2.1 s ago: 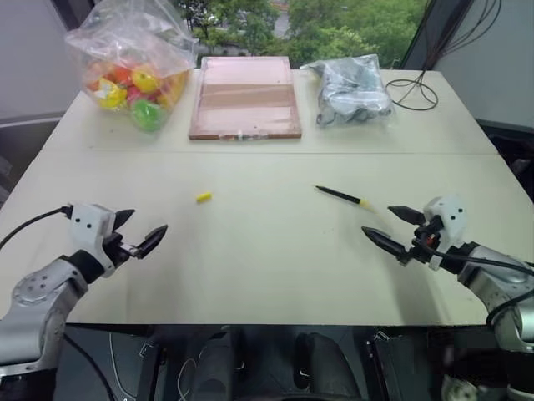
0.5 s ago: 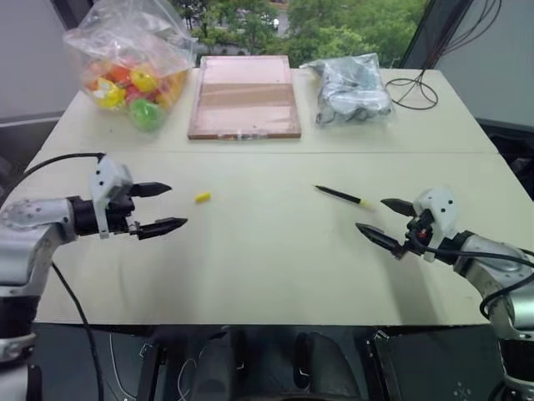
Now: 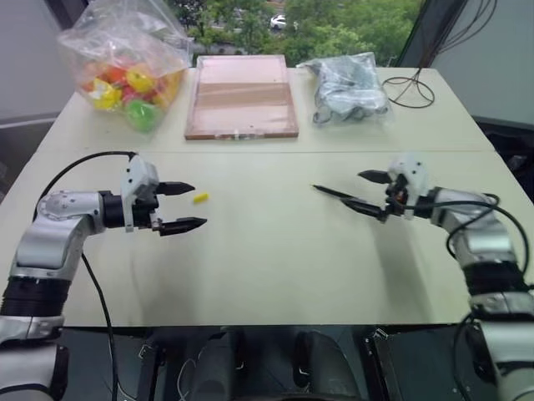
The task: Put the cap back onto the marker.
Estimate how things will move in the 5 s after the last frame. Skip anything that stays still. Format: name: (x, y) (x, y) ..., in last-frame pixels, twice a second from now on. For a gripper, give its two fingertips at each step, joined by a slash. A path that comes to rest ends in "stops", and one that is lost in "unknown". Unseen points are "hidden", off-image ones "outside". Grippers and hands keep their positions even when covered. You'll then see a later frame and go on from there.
black marker with yellow end: (340, 195) (338, 195) (337, 195) (337, 195) (338, 193) (332, 203) (327, 211) (327, 211) (329, 209) (328, 203) (296, 179)
left gripper: (196, 188)/(208, 220) (196, 192)/(209, 223) (195, 195)/(210, 226) (196, 195)/(212, 226) (193, 194)/(209, 224) (193, 196)/(210, 226) (194, 199)/(211, 227) (199, 198)/(217, 226) (200, 198)/(219, 225) (190, 192)/(210, 219) (140, 175)/(162, 201)
right gripper: (357, 174)/(340, 199) (338, 178)/(323, 201) (328, 181)/(316, 199) (320, 185)/(318, 190) (323, 182)/(315, 200) (324, 185)/(317, 201) (324, 188)/(318, 205) (323, 194)/(320, 213) (319, 200)/(315, 209) (317, 195)/(315, 202) (284, 173)/(282, 180)

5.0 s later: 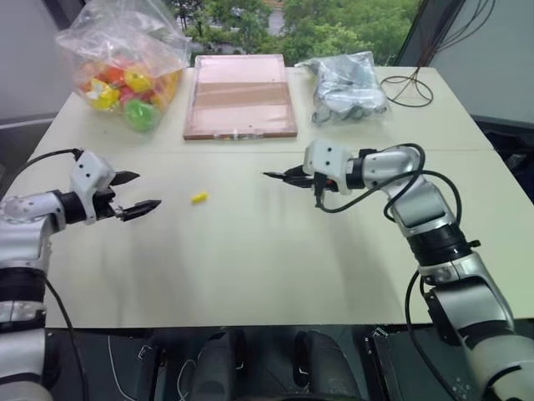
black marker with yellow end: (296, 179) (296, 186) (300, 191) (301, 191) (302, 190) (302, 190) (315, 189) (310, 168) (300, 160) (300, 163) (298, 165)
yellow marker cap: (199, 198) (199, 198) (199, 198) (196, 198) (195, 200) (194, 200) (197, 198) (249, 159) (255, 164) stops
left gripper: (140, 175)/(162, 201) (175, 180)/(192, 204) (201, 187)/(212, 206) (201, 194)/(205, 201) (197, 191)/(204, 206) (193, 195)/(198, 206) (195, 196)/(199, 202) (247, 155)/(249, 163) (254, 160)/(255, 168) (253, 160)/(255, 167) (257, 161)/(258, 169)
right gripper: (284, 173)/(282, 180) (284, 180)/(282, 187) (288, 185)/(286, 191) (291, 185)/(289, 191) (291, 185)/(290, 191) (291, 185)/(290, 191) (304, 183)/(302, 189) (297, 163)/(296, 170) (287, 155)/(286, 163) (288, 158)/(287, 165) (287, 160)/(286, 167)

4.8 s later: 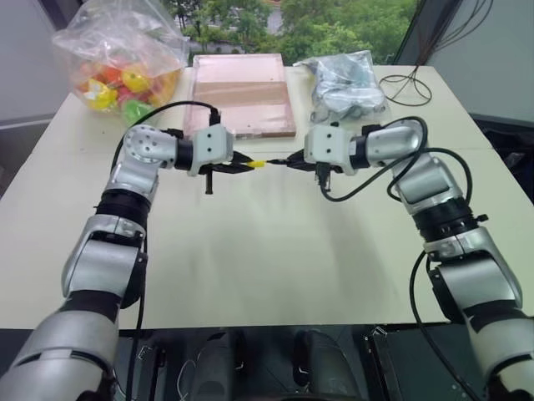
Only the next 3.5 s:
black marker with yellow end: (300, 164) (296, 167) (295, 165) (294, 167) (296, 170) (294, 170) (368, 156) (378, 187)
yellow marker cap: (256, 164) (264, 165) (263, 165) (264, 166) (267, 168) (263, 169) (343, 141) (361, 167)
left gripper: (254, 160)/(255, 168) (262, 162)/(263, 170) (261, 161)/(262, 169) (264, 162)/(264, 170) (266, 165)/(266, 172) (271, 154)/(269, 182) (217, 122)/(225, 152) (184, 155)/(208, 164)
right gripper: (287, 159)/(286, 165) (286, 162)/(285, 170) (285, 161)/(284, 168) (284, 163)/(283, 170) (286, 165)/(285, 172) (282, 165)/(281, 172) (358, 148)/(355, 154) (373, 177)/(368, 183)

